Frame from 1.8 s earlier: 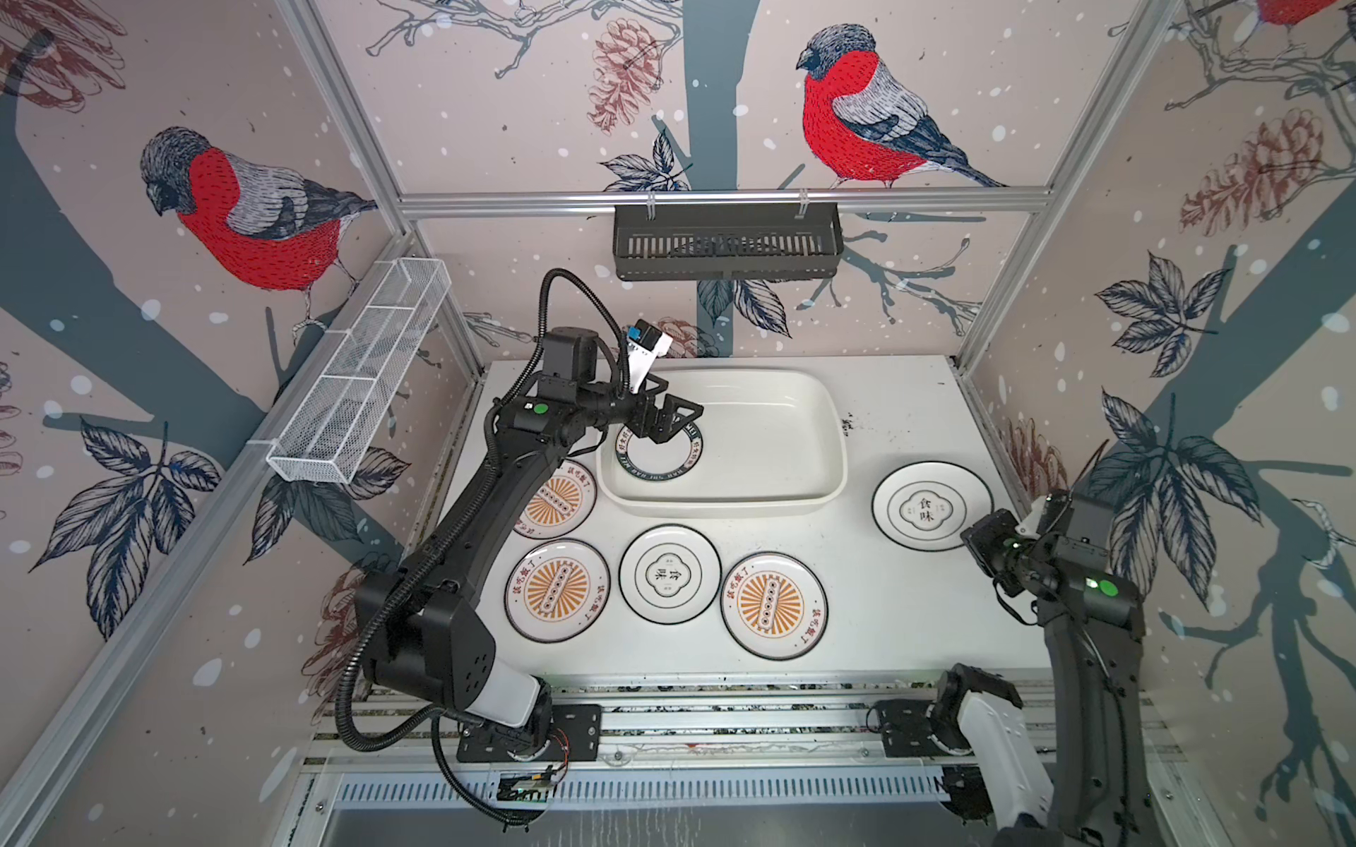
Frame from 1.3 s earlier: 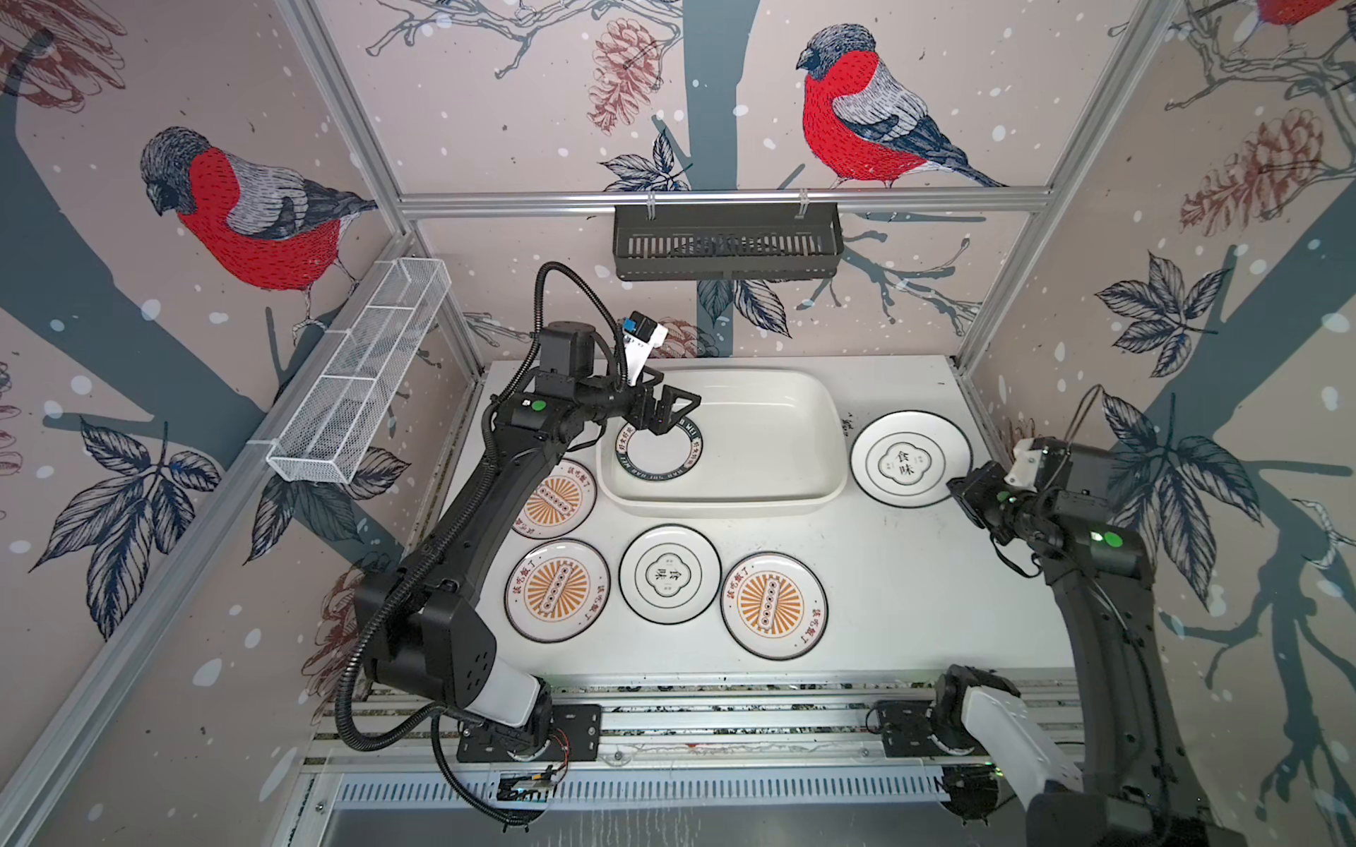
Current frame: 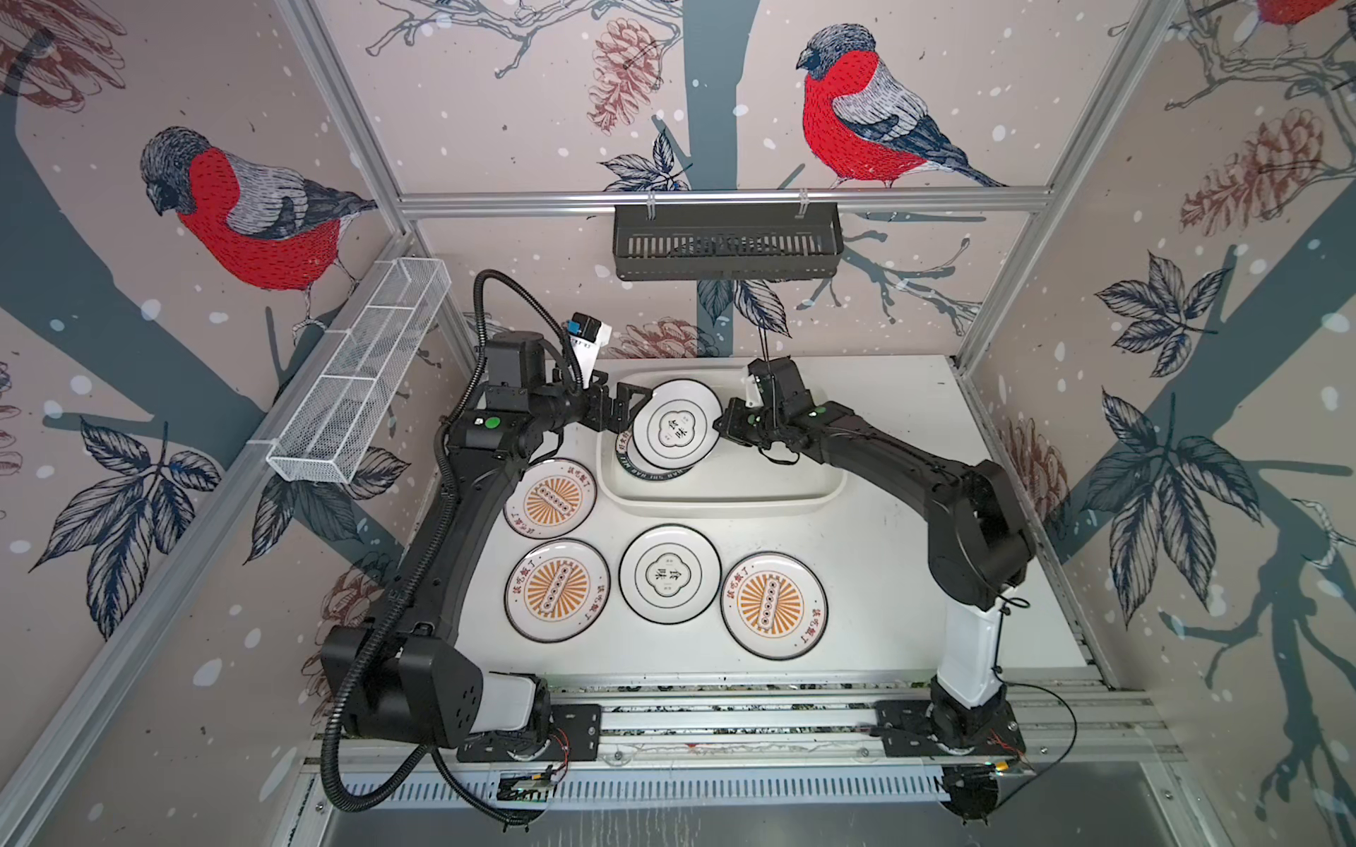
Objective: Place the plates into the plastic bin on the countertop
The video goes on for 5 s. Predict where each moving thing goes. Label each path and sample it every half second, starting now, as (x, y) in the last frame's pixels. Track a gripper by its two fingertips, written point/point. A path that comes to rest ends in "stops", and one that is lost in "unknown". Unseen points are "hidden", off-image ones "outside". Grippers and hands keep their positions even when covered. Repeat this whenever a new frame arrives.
robot's left gripper: (608, 376)/(650, 392) (609, 378)/(650, 394) (609, 375)/(651, 391) (612, 375)/(652, 392) (613, 374)/(653, 391) (615, 375)/(654, 391) (615, 375)/(655, 391) (615, 368)/(655, 385) (623, 389)/(659, 412) (637, 400)/(671, 427) (648, 409)/(681, 438)
robot's right gripper: (714, 422)/(715, 423) (701, 429)/(702, 429) (699, 434)/(700, 434) (695, 436)/(699, 439) (698, 434)/(706, 439) (697, 430)/(706, 435) (694, 432)/(703, 437) (723, 404)/(733, 409) (800, 442)/(812, 446) (844, 506)/(856, 509) (839, 551)/(853, 558)

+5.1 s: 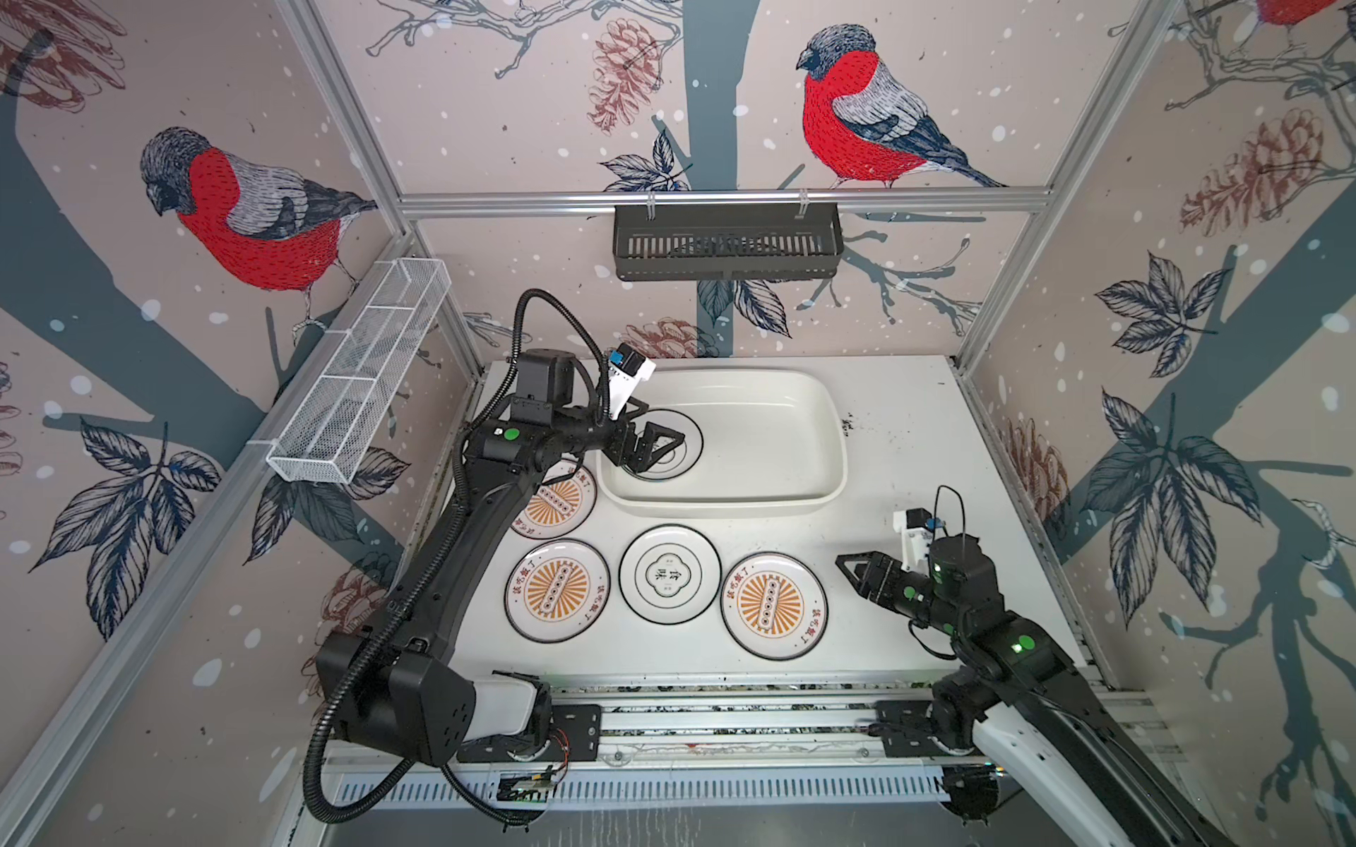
robot's right gripper: (837, 558)/(851, 566) (830, 595)/(844, 604) (823, 596)/(835, 604) (820, 608)/(833, 617) (813, 609)/(825, 615) (808, 605)/(817, 609) (813, 602)/(818, 604) (814, 601)/(818, 603) (817, 593)/(818, 594) (828, 586)/(829, 586) (827, 585)/(827, 586)

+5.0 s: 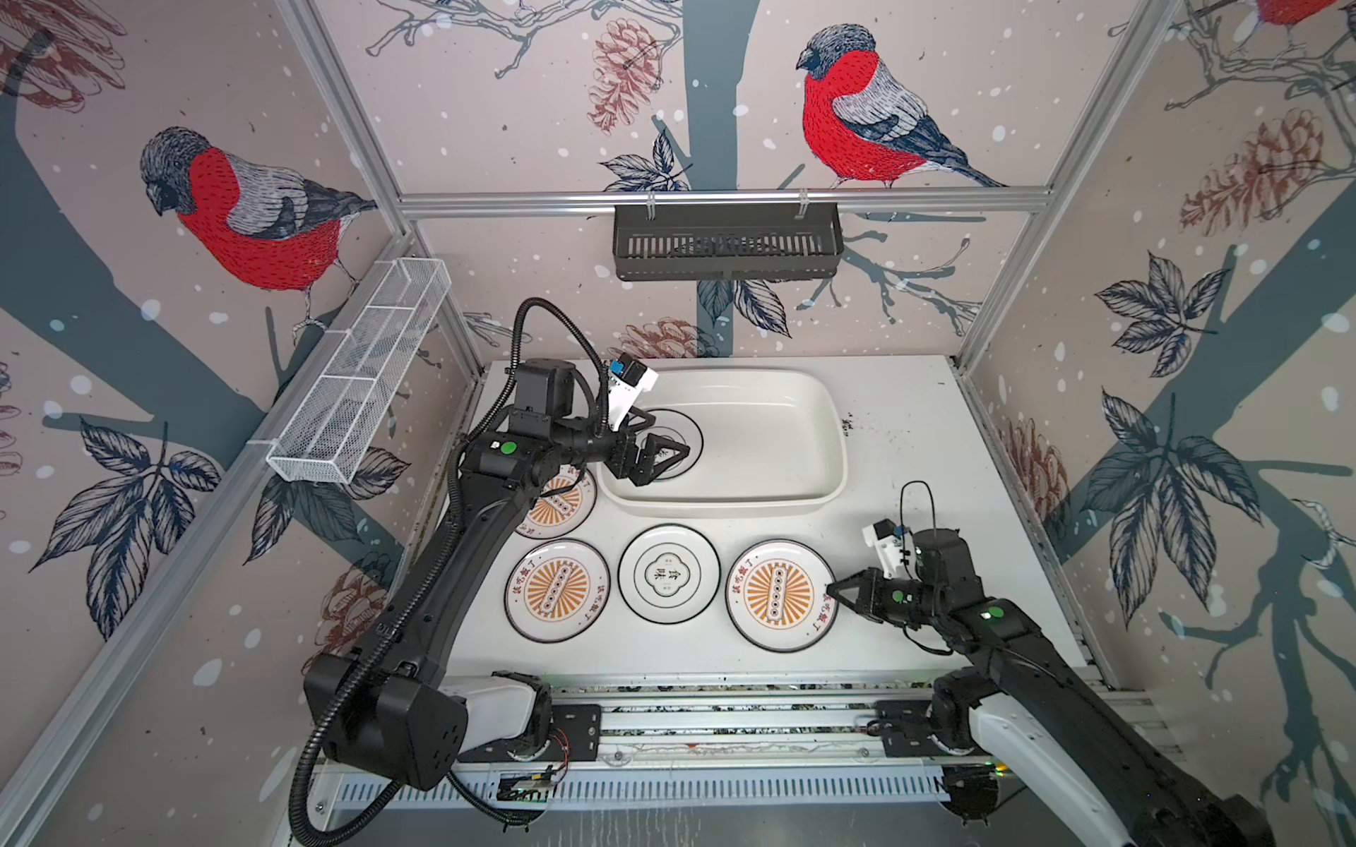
orange sunburst plate: (782, 595) (778, 587) (764, 533) (750, 462) (752, 439) stops
robot's right gripper: (827, 585)/(827, 586) (825, 576)/(826, 576) (814, 523)/(815, 524) (791, 449)/(792, 450) (793, 426)/(794, 427) (791, 430)/(792, 431) (793, 431)/(794, 432) (796, 430)/(798, 431) (796, 430)/(800, 432) (798, 440)/(803, 443) (774, 407)/(780, 410)

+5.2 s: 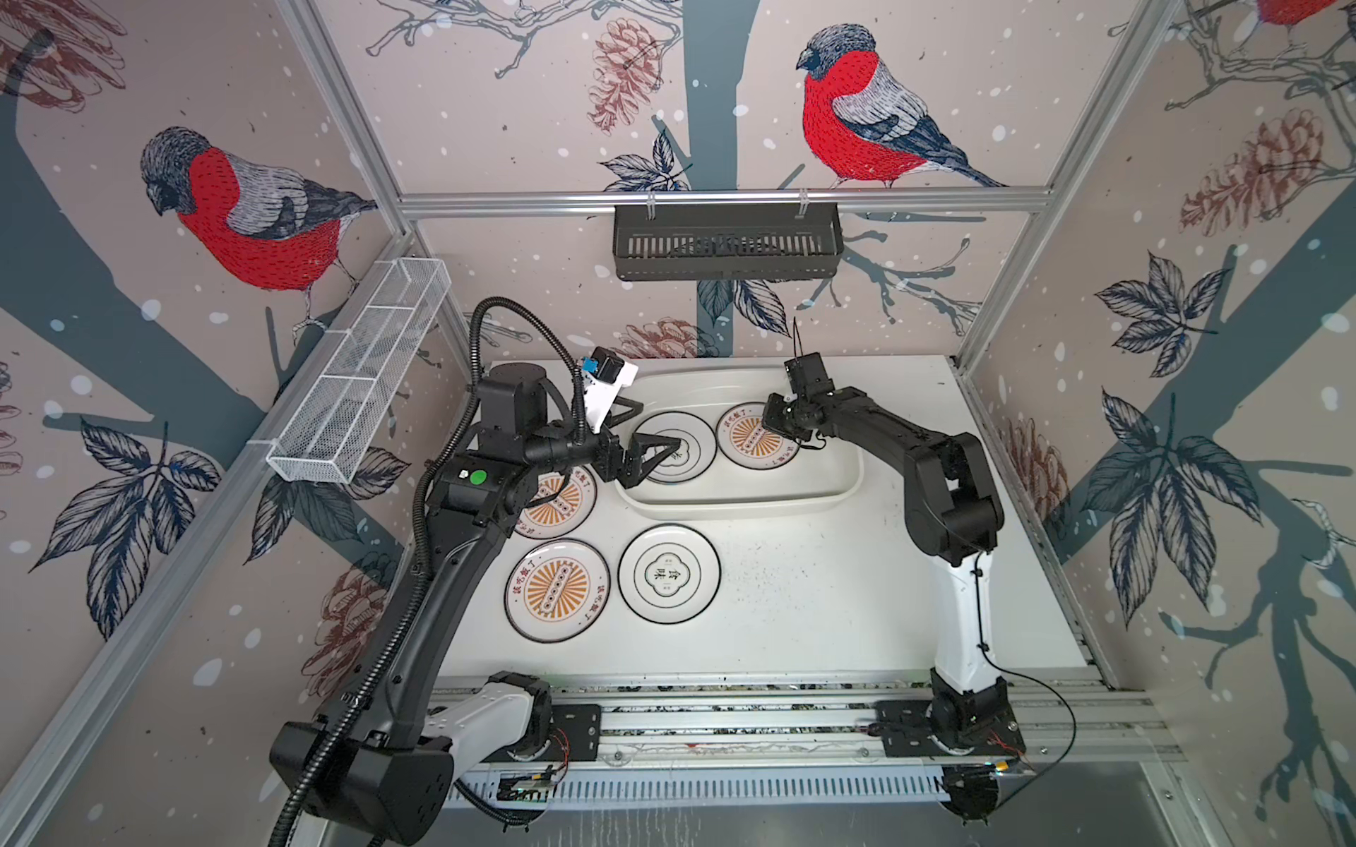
robot's left gripper: (643, 407)/(677, 441) (644, 408)/(678, 441) (644, 408)/(679, 441) (640, 408)/(676, 439) (573, 431)/(620, 445) (591, 483)/(628, 505) (610, 521)/(635, 537) (606, 494)/(631, 510) (605, 473)/(632, 491) stops
robot's right gripper: (765, 416)/(771, 419) (780, 428)/(787, 431) (794, 428)/(802, 431) (804, 425)/(813, 428) (781, 418)/(790, 420) (793, 501)/(802, 500) (771, 554)/(777, 553) (740, 601)/(750, 603) (721, 592)/(729, 596) (707, 586)/(714, 590) (708, 582)/(713, 586)

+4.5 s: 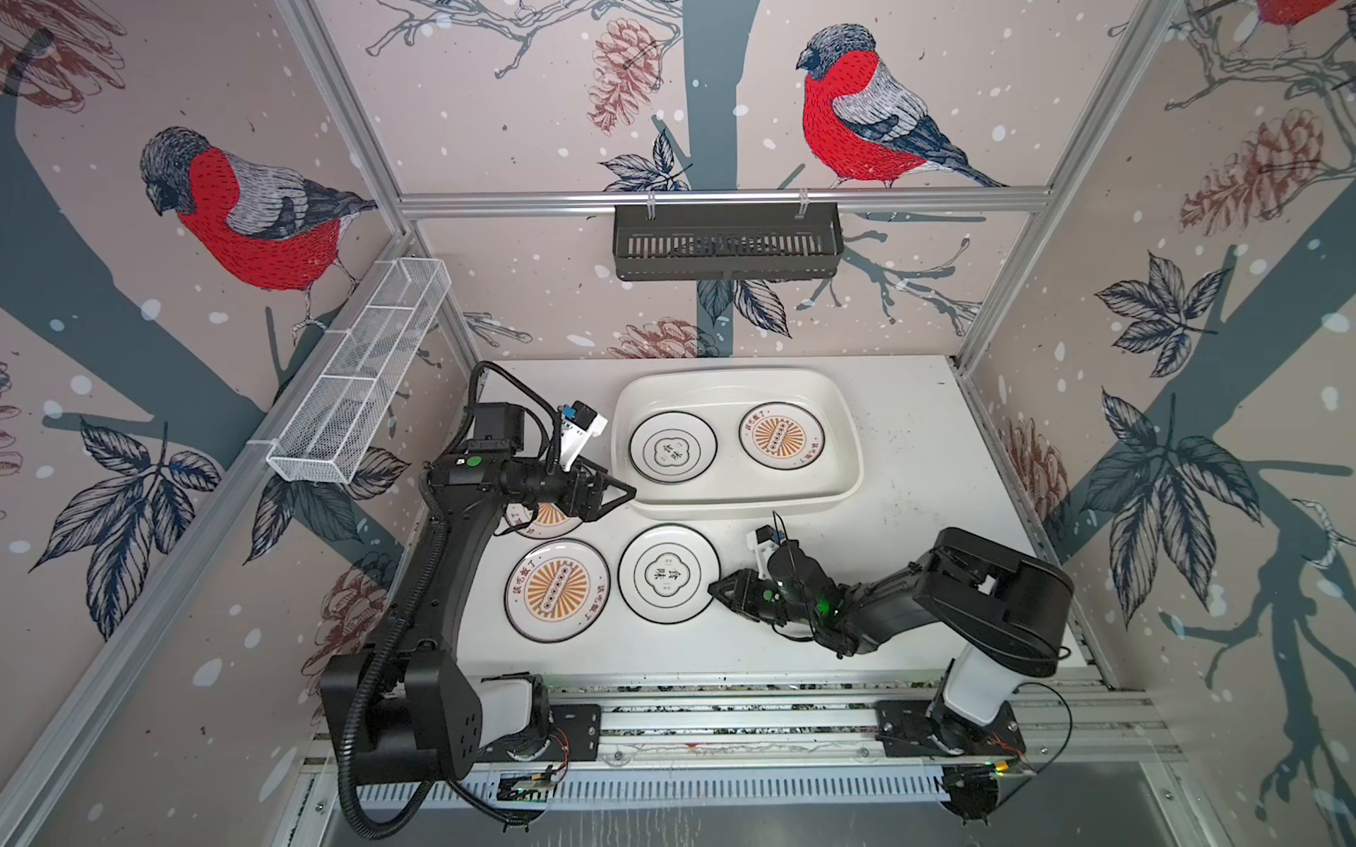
white plate with black rim: (670, 574) (670, 574) (672, 575) (680, 579) (687, 585) (693, 585) (706, 562) (730, 518) (739, 490) (735, 483) (730, 477)
robot's left gripper: (607, 473)/(633, 492) (611, 474)/(638, 494) (624, 477)/(650, 500) (623, 470)/(652, 493) (621, 454)/(651, 474) (619, 444)/(650, 464) (630, 437)/(659, 456) (638, 452)/(666, 471) (652, 472)/(675, 484) (673, 474)/(687, 478) (681, 471)/(688, 472)
robot's right gripper: (707, 586)/(713, 590) (708, 582)/(712, 586) (709, 579)/(712, 582) (721, 585)/(722, 585) (733, 593)/(734, 593) (734, 587)/(735, 587) (754, 562)/(755, 562) (779, 519)/(779, 519) (790, 492)/(790, 492) (787, 484)/(788, 484) (778, 480)/(779, 480)

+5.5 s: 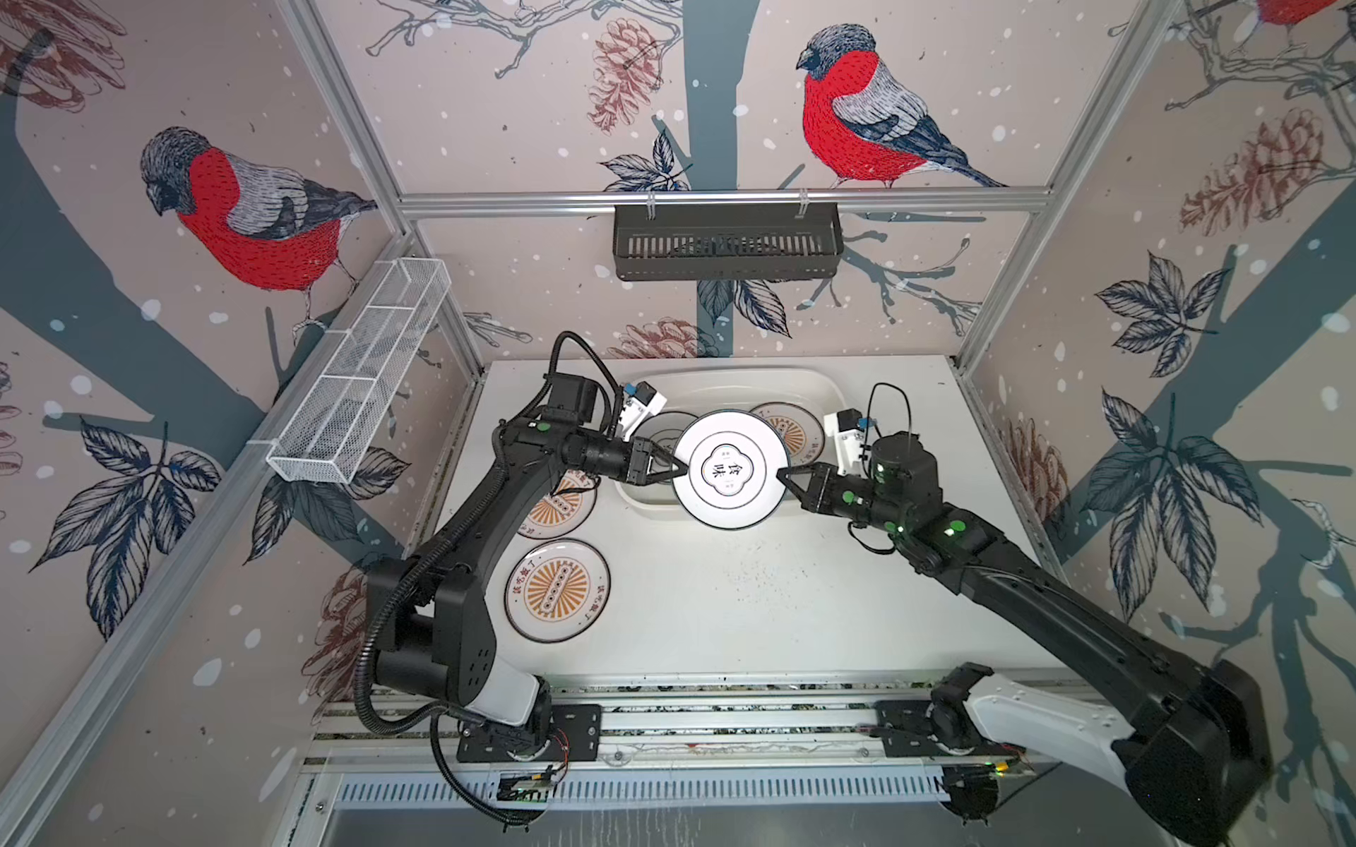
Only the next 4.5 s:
white plate with black rim: (731, 470) (727, 472) (717, 457) (712, 418) (734, 403) (761, 402) (771, 415) (775, 421) stops
robot's left gripper: (681, 469)/(686, 470) (682, 468)/(683, 469) (674, 460)/(676, 460) (671, 418)/(673, 418) (692, 406)/(694, 405) (728, 408)/(730, 407) (742, 420)/(744, 419) (746, 427)/(748, 426) stops
robot's right gripper: (779, 474)/(779, 474) (773, 475)/(776, 476) (775, 468)/(788, 471) (827, 465)/(839, 471) (836, 480)/(849, 488) (839, 489)/(852, 499) stops

